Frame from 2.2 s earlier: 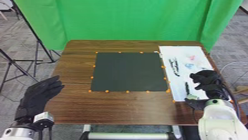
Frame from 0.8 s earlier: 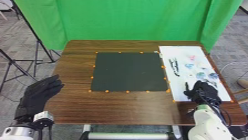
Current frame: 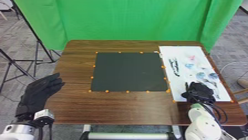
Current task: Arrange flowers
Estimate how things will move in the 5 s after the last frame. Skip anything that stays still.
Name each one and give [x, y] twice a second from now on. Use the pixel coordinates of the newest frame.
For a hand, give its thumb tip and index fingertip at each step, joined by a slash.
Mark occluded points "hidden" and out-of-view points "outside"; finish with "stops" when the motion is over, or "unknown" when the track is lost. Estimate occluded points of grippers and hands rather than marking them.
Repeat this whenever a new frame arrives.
right: [181, 95]/[190, 85] [183, 95]/[190, 85] [184, 95]/[190, 86] [185, 93]/[191, 85] [186, 92]/[191, 85] [186, 92]/[191, 85] [185, 92]/[191, 85] [184, 92]/[190, 85] [183, 91]/[189, 84] [185, 86]/[190, 80] [186, 82]/[191, 76]

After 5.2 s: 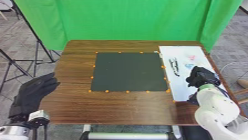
left: [58, 83]/[60, 82] [51, 83]/[53, 82] [52, 81]/[55, 80] [60, 74]/[62, 73] [62, 71]/[65, 70] [64, 69]/[66, 68] [63, 70]/[65, 69] [56, 80]/[59, 79] [56, 84]/[58, 83] [60, 84]/[62, 83] [62, 84]/[64, 83]
right: [186, 80]/[191, 74] [151, 66]/[154, 59] [119, 69]/[122, 62] [105, 77]/[105, 70] [108, 81]/[109, 75] [107, 81]/[108, 74] [103, 83]/[107, 74] [122, 60]/[132, 54] [155, 63]/[168, 57] [198, 81]/[210, 75] [214, 89]/[225, 84]

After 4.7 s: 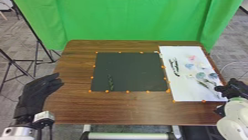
branched green stem with leafy tips: [209, 87] [209, 87] [209, 86] [208, 84] [198, 74] [188, 63] [156, 71] [124, 79] [123, 79] [122, 79] [121, 79]
left: [62, 84]/[64, 83] [62, 84]/[64, 83] [62, 84]/[65, 83] [62, 84]/[65, 83] [61, 84]/[64, 83] [60, 84]/[62, 84] [61, 83]/[64, 82] [63, 81]/[65, 80] stops
right: [215, 89]/[227, 83] [214, 89]/[224, 84] [213, 90]/[220, 86] [210, 89]/[216, 85] [201, 80]/[206, 76] [192, 70]/[197, 67] [160, 75]/[163, 70] [127, 79]/[129, 73] [126, 80]/[127, 73] [124, 80]/[125, 73] [123, 81]/[124, 73]

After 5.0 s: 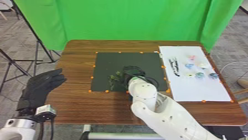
left: [64, 80]/[67, 79] [65, 82]/[67, 81] [65, 84]/[68, 83] [67, 84]/[69, 83] [68, 83]/[71, 82] [68, 82]/[70, 81] [67, 83]/[70, 82] [66, 84]/[69, 83] [65, 85]/[68, 84] stops
right: [123, 81]/[124, 73] [139, 71]/[144, 64] [156, 60]/[164, 54] [167, 64]/[175, 58] [171, 70]/[176, 65] [171, 70]/[174, 65] [169, 67]/[172, 62] [168, 62]/[172, 58] [168, 57]/[172, 54] [168, 56]/[173, 53] [172, 52]/[176, 48]

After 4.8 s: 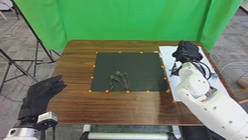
dark green forked sprig: [175, 66] [175, 58] [158, 57] [150, 60] [149, 66] [148, 72] [147, 77] [148, 81] [149, 80] stops
right: [172, 55]/[177, 52] [171, 46]/[175, 44] [156, 46]/[160, 43] [148, 50]/[152, 47] [145, 57]/[148, 53] [142, 64]/[145, 59] [141, 74]/[143, 68] [142, 83]/[144, 76] [145, 86]/[146, 80] [146, 86]/[147, 80] [144, 86]/[147, 78]

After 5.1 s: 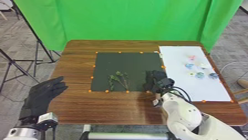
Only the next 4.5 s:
left: [65, 87]/[68, 87] [65, 87]/[67, 87] [66, 87]/[68, 86] [67, 86]/[69, 85] [68, 85]/[70, 84] [69, 84]/[71, 84] [69, 84]/[71, 83] [68, 84]/[70, 83] [63, 85]/[65, 85] [58, 86]/[61, 85]
right: [143, 86]/[147, 77] [155, 75]/[160, 67] [170, 72]/[173, 65] [179, 76]/[182, 68] [184, 75]/[189, 67] [186, 79]/[191, 70] [186, 78]/[190, 71] [186, 78]/[189, 72] [174, 71]/[175, 65] [144, 65]/[144, 59]

